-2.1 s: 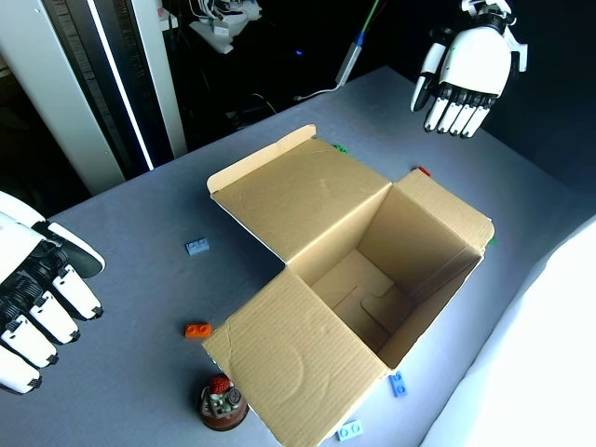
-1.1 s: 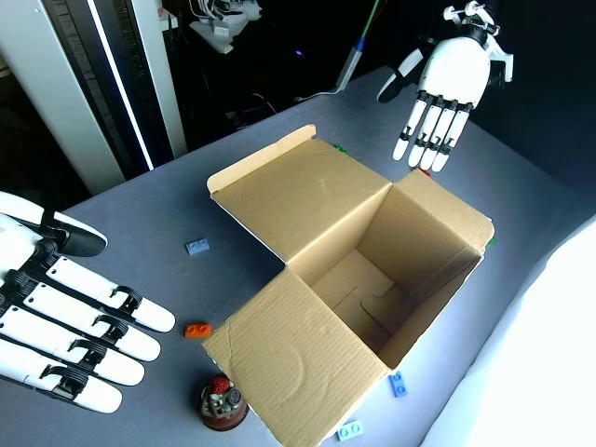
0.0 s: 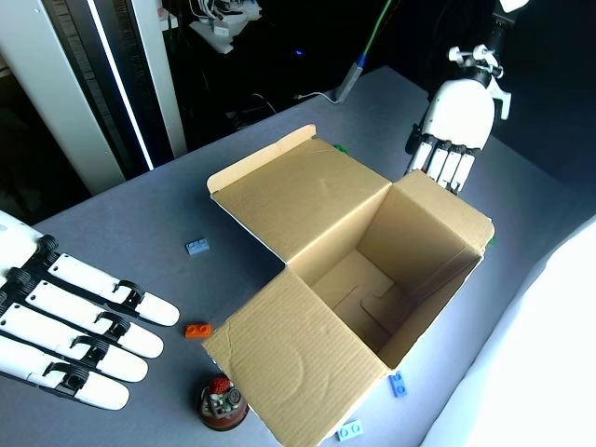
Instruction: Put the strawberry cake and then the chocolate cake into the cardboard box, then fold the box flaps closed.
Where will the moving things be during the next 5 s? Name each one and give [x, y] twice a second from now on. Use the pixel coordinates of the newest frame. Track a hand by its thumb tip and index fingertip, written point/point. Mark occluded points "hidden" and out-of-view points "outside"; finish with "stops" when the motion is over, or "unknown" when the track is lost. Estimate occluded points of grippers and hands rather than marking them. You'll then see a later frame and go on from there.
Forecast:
cream cake with red stripes: hidden hidden hidden hidden hidden hidden hidden hidden hidden [464, 164] [487, 151]
right robot hand: [410, 152]/[404, 183] [406, 175]/[402, 207] [416, 190]/[414, 223] [418, 196]/[416, 227] [416, 198]/[414, 228] [423, 202]/[420, 223] [422, 196]/[418, 219] [422, 190]/[418, 214] [432, 179]/[432, 201] [447, 167]/[451, 187] [470, 156]/[476, 175]

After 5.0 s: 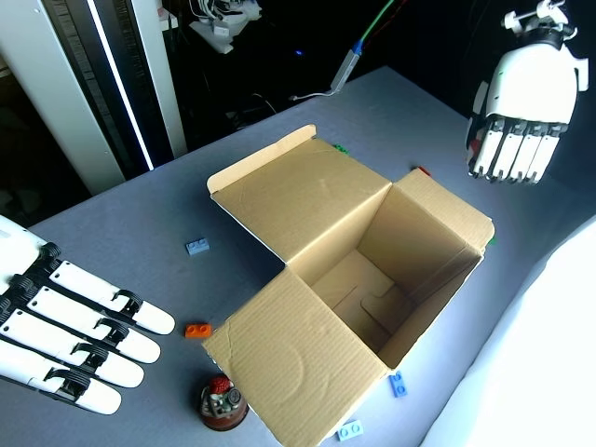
cream cake with red stripes: [487, 151] [499, 144] [470, 164] [440, 183] [416, 198] hidden [369, 274] [364, 286] [363, 280] [362, 273] [361, 267]
left robot hand: [82, 279]/[172, 326] [68, 303]/[166, 351] [68, 303]/[165, 351] [68, 303]/[165, 352] [70, 303]/[165, 355] [83, 310]/[158, 382] [106, 329]/[147, 445] [152, 340]/[204, 445] [174, 347]/[221, 433] [195, 353]/[239, 421] [211, 358]/[251, 410]
right robot hand: [470, 156]/[476, 175] [479, 147]/[481, 170] [444, 163]/[438, 191] [409, 180]/[394, 211] [377, 198]/[357, 234] [361, 215]/[345, 267] [371, 192]/[352, 276] [380, 165]/[398, 257] [393, 149]/[416, 231] [407, 134]/[434, 206] [416, 123]/[447, 185]

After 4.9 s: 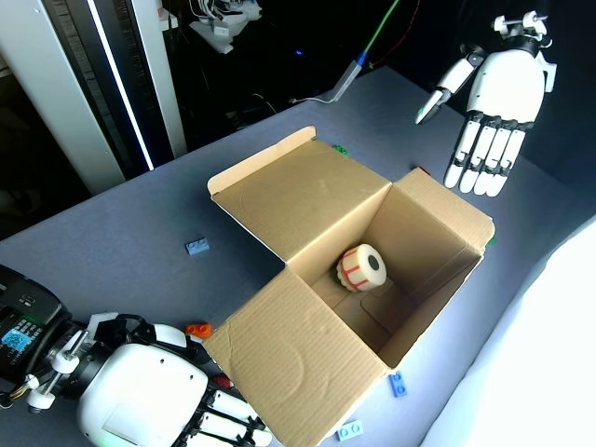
chocolate cake with berries: [223, 403] [215, 388] [189, 389] [160, 376] hidden hidden hidden hidden hidden [332, 294] [332, 294]
left robot hand: [212, 359]/[253, 412] [208, 355]/[241, 403] [194, 358]/[223, 401] [176, 342]/[211, 393] [226, 307]/[265, 349] [292, 267]/[333, 295] [359, 228]/[402, 242] [340, 214]/[436, 245] [302, 212]/[417, 271] [237, 229]/[319, 330] [185, 289]/[234, 413]
right robot hand: [417, 122]/[449, 185] [413, 127]/[440, 185] [399, 128]/[421, 184] [385, 137]/[411, 184] [384, 140]/[411, 185] [385, 142]/[413, 185] [386, 143]/[415, 185] [386, 143]/[415, 186] [390, 143]/[424, 185] [402, 141]/[445, 182] [406, 134]/[449, 185]

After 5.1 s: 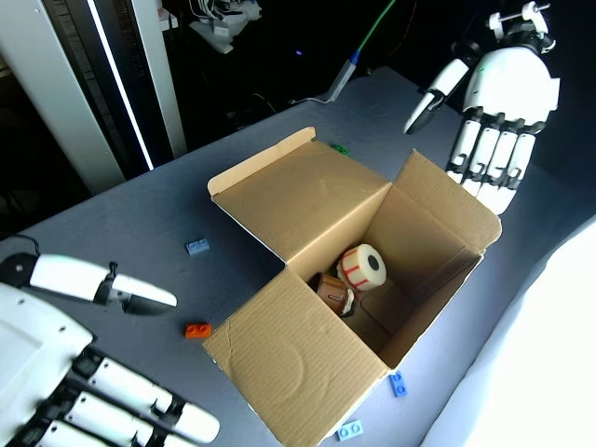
cardboard box: [348, 279] [342, 283] [342, 283] [342, 283] [348, 260] [352, 260] [352, 262] [357, 267] [355, 265] stops
left robot hand: [175, 303]/[217, 430] [169, 330]/[204, 435] [191, 312]/[218, 405] [213, 295]/[233, 374] [237, 229]/[300, 315] [266, 204]/[346, 268] [277, 221]/[359, 274] [278, 227]/[356, 275] [241, 235]/[309, 305] [194, 244]/[251, 343] [164, 252]/[213, 368]
right robot hand: [406, 132]/[449, 186] [384, 139]/[413, 206] [372, 147]/[394, 215] [359, 156]/[376, 223] [370, 149]/[388, 218] [415, 149]/[454, 216] [411, 146]/[438, 211] [383, 137]/[398, 197] [358, 128]/[368, 181] [333, 118]/[339, 166] [323, 105]/[327, 152]

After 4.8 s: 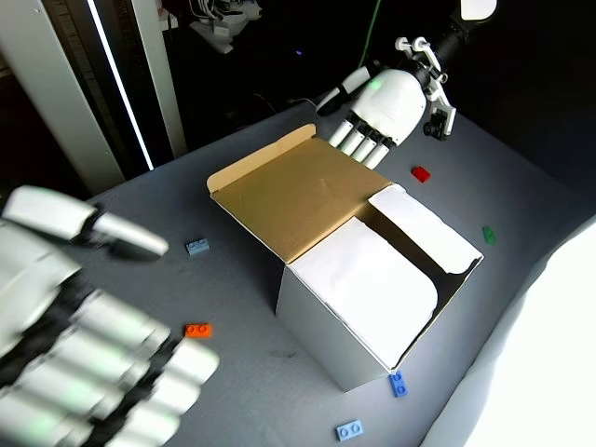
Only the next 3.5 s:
cardboard box: [350, 258] [364, 264] [378, 270] [381, 283] stops
left robot hand: [166, 250]/[216, 365] [160, 255]/[208, 373] [155, 261]/[201, 380] [157, 260]/[203, 377] [158, 259]/[202, 375] [158, 258]/[200, 375] [158, 256]/[189, 366] [158, 255]/[173, 351]
right robot hand: [319, 113]/[322, 156] [329, 94]/[335, 146] [338, 80]/[346, 142] [352, 145]/[367, 225] [348, 165]/[364, 245] [370, 132]/[387, 208] [385, 101]/[402, 169] [387, 83]/[403, 144]

